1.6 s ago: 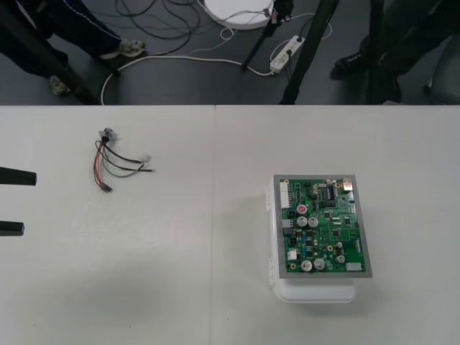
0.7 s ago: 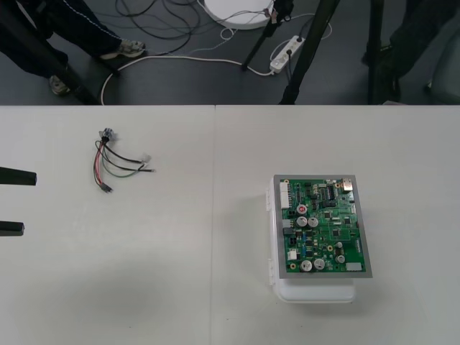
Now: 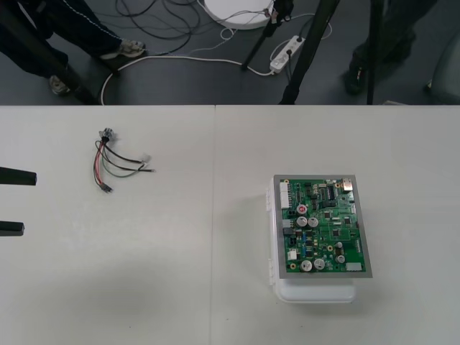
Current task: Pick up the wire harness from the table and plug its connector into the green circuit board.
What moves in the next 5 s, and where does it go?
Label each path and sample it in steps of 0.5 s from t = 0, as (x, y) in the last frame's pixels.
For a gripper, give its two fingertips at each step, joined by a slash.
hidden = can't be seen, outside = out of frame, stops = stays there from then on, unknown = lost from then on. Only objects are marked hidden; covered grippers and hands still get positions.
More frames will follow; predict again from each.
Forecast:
robot's left gripper: (18, 227)/(31, 185) (18, 227)/(31, 185) (38, 243)/(46, 202) (39, 226)/(46, 187) (32, 217)/(46, 182) (43, 182)/(55, 153) (67, 150)/(81, 127) (57, 127)/(77, 108) (56, 113)/(80, 101) (63, 120)/(89, 112) (80, 127)/(106, 123)
robot's right gripper: outside outside outside outside outside outside outside/(458, 173) outside/(457, 169) outside/(447, 174) (446, 238)/(435, 174) (417, 253)/(410, 193)

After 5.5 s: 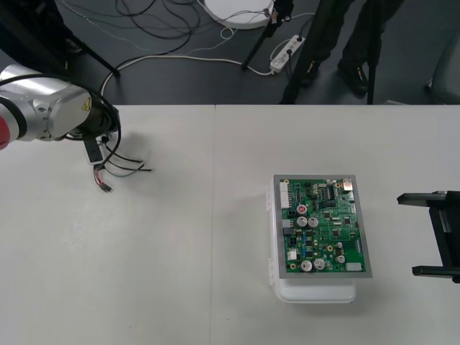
wire harness: (119, 160) (119, 160) (119, 160) (119, 160) (117, 160) (116, 160) (112, 154) (111, 153) (111, 159) (107, 167) (109, 158)
robot's left gripper: (88, 132)/(113, 128) (85, 135)/(110, 131) (88, 138)/(112, 134) (87, 141)/(112, 137) (94, 140)/(106, 138) (95, 140)/(107, 138) (87, 134)/(97, 129) (80, 127)/(92, 122) (87, 145)/(96, 135) (74, 165)/(82, 152) (64, 175)/(69, 158)
robot's right gripper: (413, 262)/(400, 200) (409, 258)/(402, 195) (407, 260)/(396, 199) (408, 258)/(398, 198) (408, 257)/(399, 197) (410, 256)/(401, 196) (410, 254)/(401, 195) (410, 253)/(402, 194) (410, 251)/(402, 193) stops

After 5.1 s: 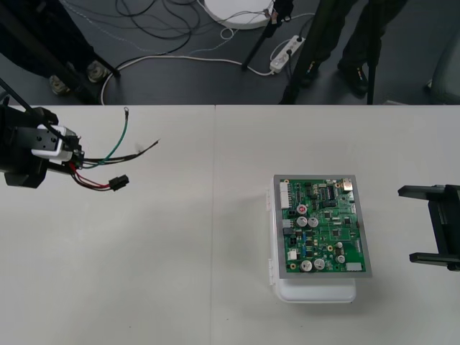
wire harness: (109, 156) (146, 140) (197, 165) (233, 202) (269, 238) (296, 254) (307, 239) (316, 229) stops
robot's left gripper: (70, 171)/(75, 154) (118, 178)/(117, 161) (171, 219)/(168, 202) (213, 271)/(213, 253) (243, 332)/(245, 314) (268, 317)/(268, 301) (296, 299)/(296, 285) (301, 308)/(301, 294) (302, 313)/(302, 299) stops
robot's right gripper: (411, 249)/(401, 191) (411, 248)/(399, 191) (410, 248)/(397, 192) (414, 249)/(395, 193) (415, 234)/(382, 180) (383, 218)/(345, 168) (370, 209)/(319, 164) (378, 159)/(323, 116) (383, 176)/(315, 130) (398, 204)/(316, 152) (403, 203)/(320, 151)

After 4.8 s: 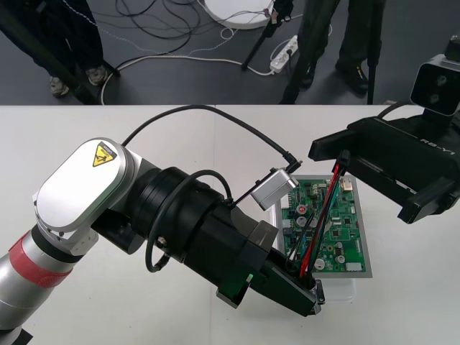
wire harness: (318, 231) (318, 231) (323, 231) (326, 226) (328, 214) (335, 203) (348, 203) (360, 202) (343, 200) (318, 198) (303, 184)
robot's left gripper: (304, 311)/(304, 297) (302, 311)/(303, 298) (303, 310)/(304, 297) (301, 303)/(302, 290) (307, 294)/(306, 256) (293, 236)/(289, 208) (260, 197)/(255, 174) (259, 192)/(257, 147) (270, 193)/(271, 132) (296, 180)/(295, 113) (313, 196)/(312, 126)
robot's right gripper: (401, 205)/(318, 152) (387, 194)/(331, 158) (363, 174)/(353, 168) (369, 170)/(359, 164) (369, 170)/(359, 164) (375, 166)/(366, 160) (436, 161)/(427, 154) (432, 186)/(425, 178) (384, 178)/(381, 169) (346, 181)/(346, 172) (329, 168)/(330, 159)

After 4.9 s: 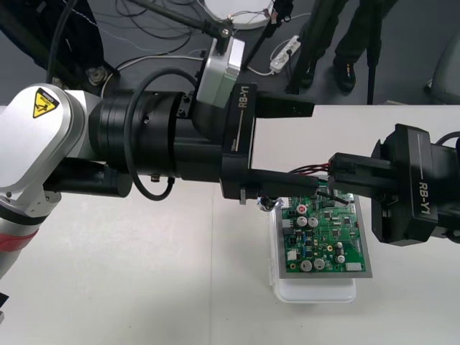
wire harness: (305, 185) (298, 180) (298, 178) (298, 178) (298, 178) (295, 182) (296, 182) (295, 180) (284, 184) (250, 197) (228, 192)
robot's left gripper: (310, 189)/(309, 118) (322, 209)/(323, 137) (324, 190)/(324, 148) (323, 189)/(324, 149) (317, 187)/(318, 150) (315, 163)/(315, 161) (315, 163)/(315, 161) (311, 162)/(311, 160) (298, 165)/(298, 163) (258, 187)/(258, 185) (226, 179)/(226, 177)
robot's right gripper: (331, 171)/(331, 162) (324, 162)/(325, 153) (322, 159)/(323, 150) (322, 159)/(323, 150) (322, 159)/(323, 150) (322, 159)/(323, 150) (322, 159)/(323, 150) (320, 174)/(325, 136) (317, 197)/(327, 117) (319, 208)/(326, 132) (327, 230)/(327, 170)

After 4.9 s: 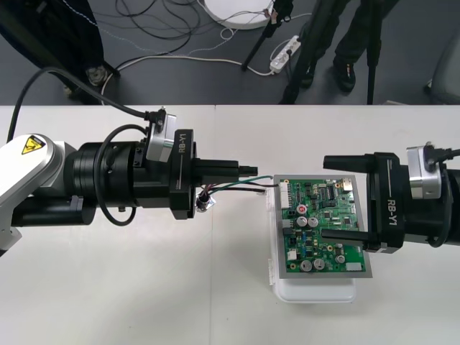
wire harness: (234, 188) (203, 206) (212, 229) (224, 240) (239, 233) (246, 232) (250, 235) (254, 237) stops
robot's left gripper: (234, 178)/(234, 176) (200, 198)/(200, 197) (197, 226)/(197, 225) (222, 240)/(222, 238) (243, 229)/(243, 228) (253, 229)/(253, 228) (260, 234)/(260, 233) (264, 237)/(264, 236) stops
robot's right gripper: (320, 227)/(323, 164) (376, 246)/(369, 188) (428, 249)/(417, 195) (425, 254)/(424, 202) (397, 261)/(393, 214) (380, 251)/(377, 205) (368, 244)/(366, 199) (361, 244)/(356, 200) stops

